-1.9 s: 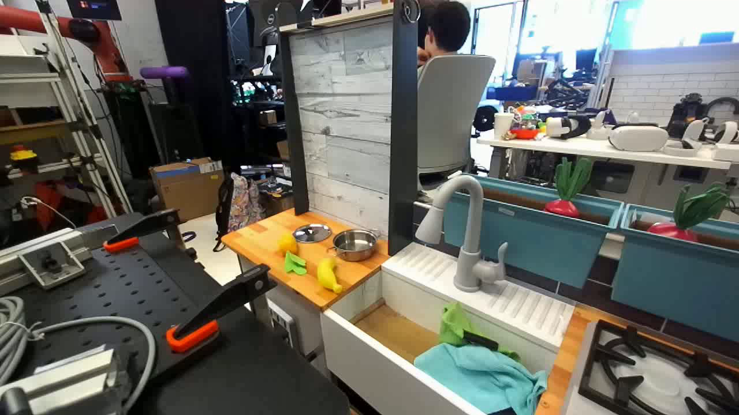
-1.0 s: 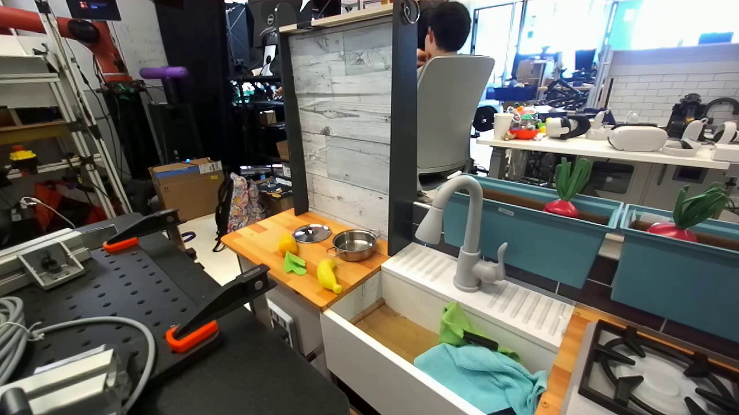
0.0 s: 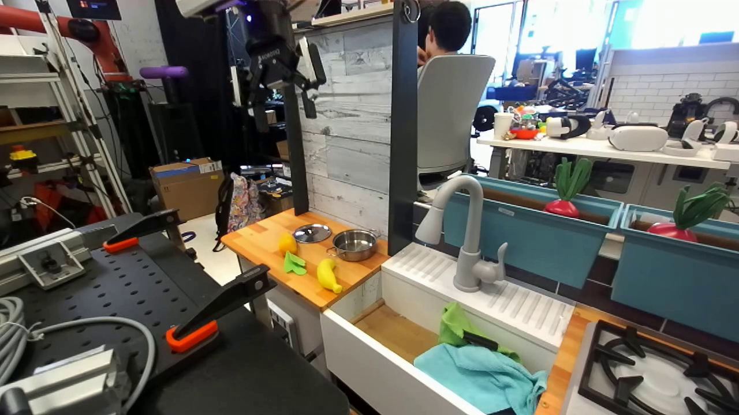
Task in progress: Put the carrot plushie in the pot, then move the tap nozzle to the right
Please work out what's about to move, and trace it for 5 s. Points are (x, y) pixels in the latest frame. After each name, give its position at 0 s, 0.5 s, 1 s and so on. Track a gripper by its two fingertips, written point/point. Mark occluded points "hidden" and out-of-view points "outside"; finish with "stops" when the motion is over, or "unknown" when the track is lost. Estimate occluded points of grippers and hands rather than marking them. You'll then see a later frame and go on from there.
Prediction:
carrot plushie: (291, 251) (291, 251) (291, 251) (291, 251) (291, 251) (292, 252) (298, 250) (300, 241) (307, 226) (337, 216) (354, 223)
gripper: (312, 118)/(268, 131) (318, 167)/(272, 176) (319, 174)/(274, 182) (317, 186)/(274, 194) (320, 210)/(282, 221) (313, 232)/(276, 243) (308, 244)/(290, 250) (298, 241)/(293, 243) (306, 223)/(301, 225) (340, 208)/(335, 210) (357, 220)/(352, 222)

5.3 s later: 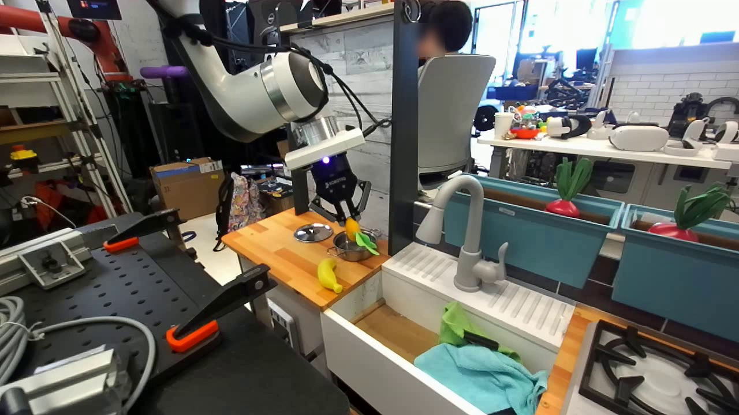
carrot plushie: (358, 235) (361, 239) (362, 242) (351, 245) (337, 247) stops
gripper: (358, 234)/(353, 235) (361, 242)/(357, 244) (368, 235)/(351, 242) (363, 223)/(328, 240) (341, 208)/(306, 228) (328, 188)/(290, 208) (317, 208)/(277, 220) (349, 233)/(314, 227) (355, 228)/(321, 218) (355, 228)/(322, 217) (368, 218)/(344, 202)

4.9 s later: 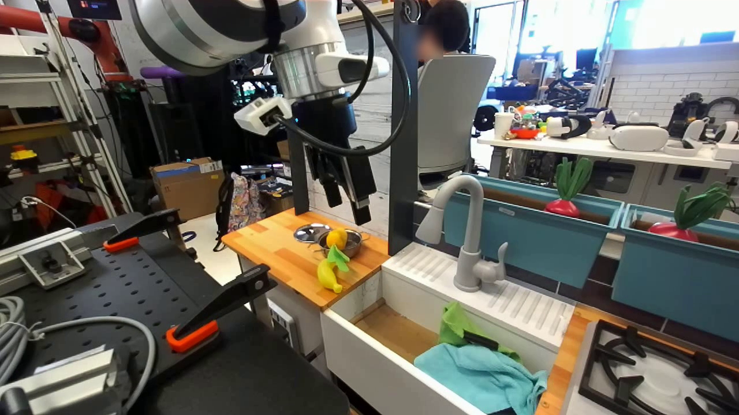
gripper: (362, 221)/(336, 206) (392, 214)/(366, 197) (437, 201)/(401, 189) (456, 198)/(419, 188) (449, 214)/(431, 208) (441, 212)/(432, 207) (430, 203)/(422, 197) (428, 199)/(414, 187) (429, 201)/(403, 180) (413, 209)/(387, 189) (383, 217)/(353, 205)

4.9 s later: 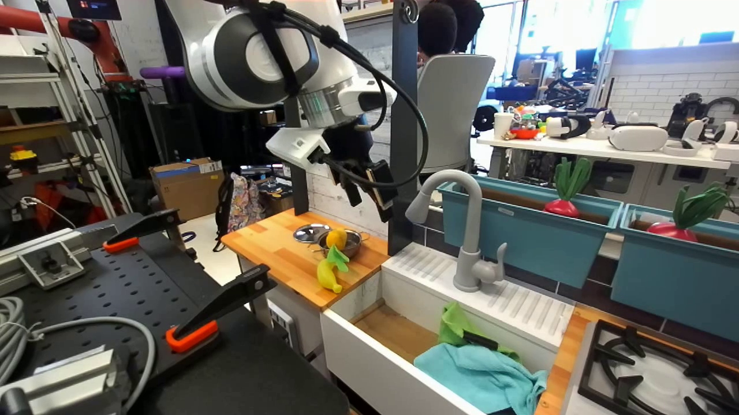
carrot plushie: (337, 247) (337, 247) (337, 247) (337, 247) (337, 247) (337, 248) (328, 244) (311, 216) (293, 212) (288, 224) (285, 237)
gripper: (386, 218)/(357, 205) (360, 204)/(326, 202) (349, 211)/(312, 207) (358, 227)/(321, 220) (356, 236)/(319, 229) (347, 241)/(328, 237) (333, 238)/(329, 238) (315, 210)/(312, 210) (297, 205)/(294, 205) (284, 227)/(281, 227) (293, 237)/(278, 236)

